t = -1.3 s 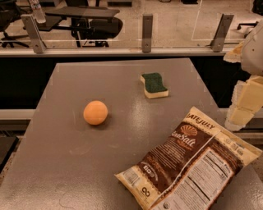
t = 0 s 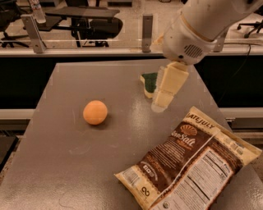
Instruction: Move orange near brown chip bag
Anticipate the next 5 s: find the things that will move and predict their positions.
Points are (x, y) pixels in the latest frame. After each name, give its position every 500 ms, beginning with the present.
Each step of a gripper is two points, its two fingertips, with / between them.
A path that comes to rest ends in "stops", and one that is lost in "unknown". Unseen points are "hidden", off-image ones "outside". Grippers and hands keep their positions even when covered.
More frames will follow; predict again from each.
orange: (96, 113) (96, 113) (96, 113) (96, 113) (97, 112) (102, 108) (117, 104) (131, 110) (142, 118) (149, 126) (150, 130)
robot gripper: (157, 110)/(152, 48) (130, 119)/(122, 61) (111, 132)/(99, 79) (105, 132)/(94, 91) (103, 127)/(95, 98) (107, 120)/(100, 98) (122, 117)/(115, 94) (136, 123)/(130, 100) (146, 132)/(142, 108) (152, 140)/(149, 115) (154, 144)/(151, 119)

